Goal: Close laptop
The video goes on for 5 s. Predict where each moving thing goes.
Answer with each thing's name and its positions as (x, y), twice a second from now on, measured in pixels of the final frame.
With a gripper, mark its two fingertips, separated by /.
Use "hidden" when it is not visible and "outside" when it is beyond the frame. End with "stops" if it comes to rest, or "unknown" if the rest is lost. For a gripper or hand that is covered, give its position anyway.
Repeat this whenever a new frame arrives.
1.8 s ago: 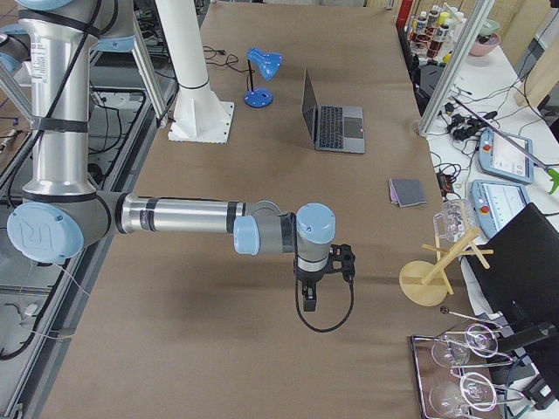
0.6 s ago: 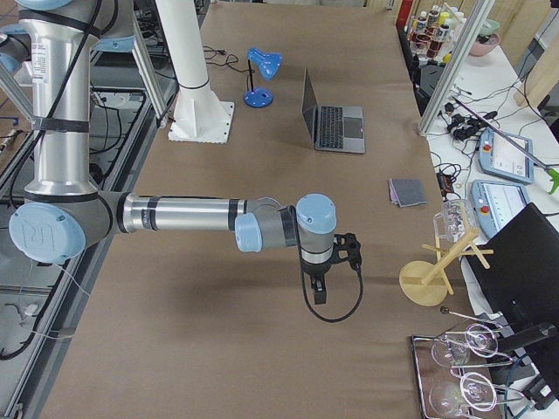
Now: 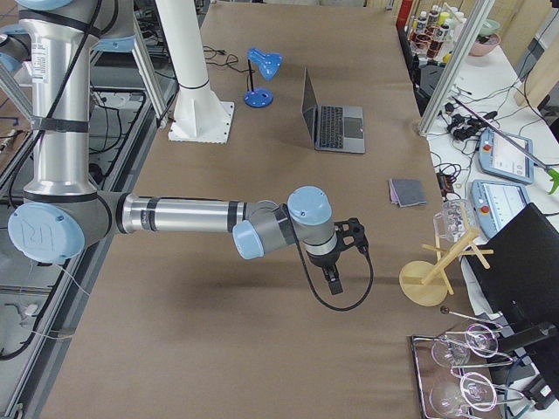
robot's left gripper: outside outside outside outside/(338, 5) (340, 20)/(335, 24) (326, 39)/(322, 40) (311, 51)/(311, 51) (298, 62)/(298, 62) (293, 70)/(293, 70) (294, 74)/(294, 74) (294, 77)/(294, 77)
robot's right gripper: (326, 261)/(336, 289) (325, 259)/(336, 287) (328, 248)/(341, 275) (327, 224)/(340, 250) (322, 185)/(330, 210) (306, 153)/(311, 175) (293, 151)/(293, 155) (282, 145)/(282, 145) (280, 131)/(280, 131) (284, 116)/(284, 116) (283, 112)/(283, 112)

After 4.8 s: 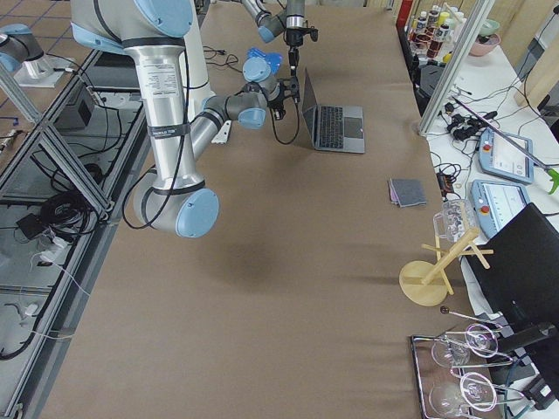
robot's left gripper: (294, 77)/(294, 77) (294, 77)/(294, 77) (295, 77)/(295, 77) (298, 76)/(298, 76) (302, 74)/(302, 74) (311, 73)/(311, 73) (325, 73)/(325, 73) (334, 74)/(334, 74) (344, 81)/(344, 81) (353, 90)/(353, 90) (356, 101)/(356, 101)
robot's right gripper: (283, 113)/(283, 113) (286, 110)/(286, 110) (293, 107)/(293, 107) (297, 107)/(297, 107) (299, 108)/(299, 108) (309, 108)/(309, 108) (325, 110)/(325, 110) (345, 113)/(345, 113) (355, 118)/(355, 118) (359, 126)/(359, 126) (361, 130)/(361, 130)

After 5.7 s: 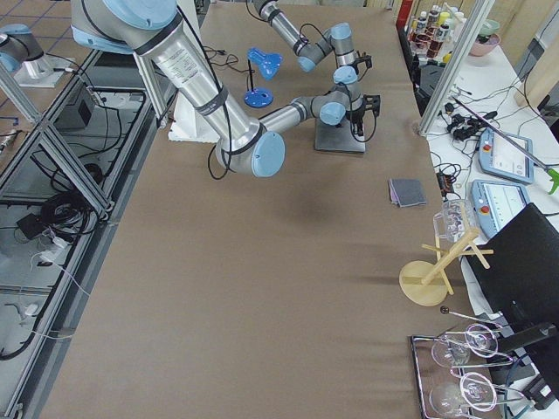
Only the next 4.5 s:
robot's left gripper: (357, 103)/(357, 103) (359, 101)/(359, 101) (360, 80)/(360, 81) (357, 36)/(356, 39) (347, 2)/(343, 9) outside/(316, 2) outside/(303, 2) stops
robot's right gripper: (361, 135)/(361, 135) (365, 132)/(365, 132) (379, 135)/(379, 136) (390, 166)/(394, 179) (367, 226)/(376, 253) (312, 250)/(317, 279) (285, 265)/(285, 295) stops

